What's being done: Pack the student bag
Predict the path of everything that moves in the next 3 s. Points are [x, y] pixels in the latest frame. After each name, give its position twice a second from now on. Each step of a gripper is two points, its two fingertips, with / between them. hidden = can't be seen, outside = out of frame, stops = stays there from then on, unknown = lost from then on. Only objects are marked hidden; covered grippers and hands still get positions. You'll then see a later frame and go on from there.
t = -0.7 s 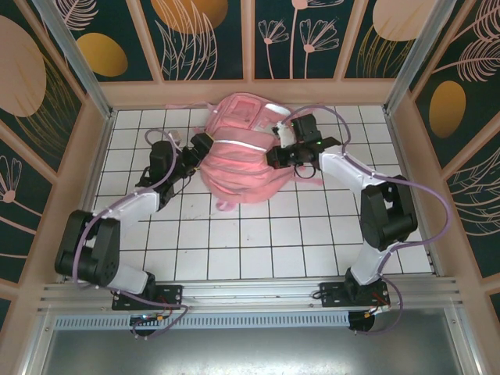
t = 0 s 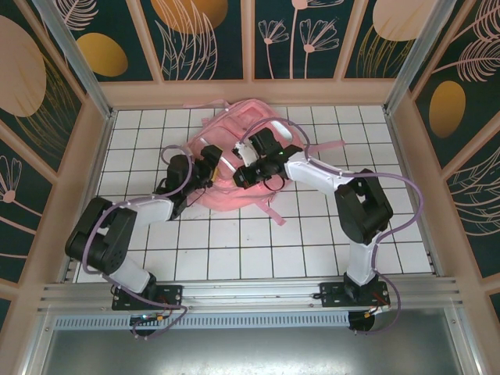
pink backpack: [245, 155] [251, 149] [253, 147] stops
robot's left gripper: [216, 168]/[221, 151] [213, 171]/[221, 155] [204, 171]/[215, 156] [177, 168]/[193, 151] [124, 183]/[150, 168] [129, 177]/[157, 168] [127, 178]/[154, 170]
robot's right gripper: [235, 182]/[235, 182] [260, 178]/[261, 178] [269, 171]/[269, 170] [273, 168]/[296, 156] [326, 168]/[353, 172] [344, 170]/[370, 176] [341, 168]/[367, 173]

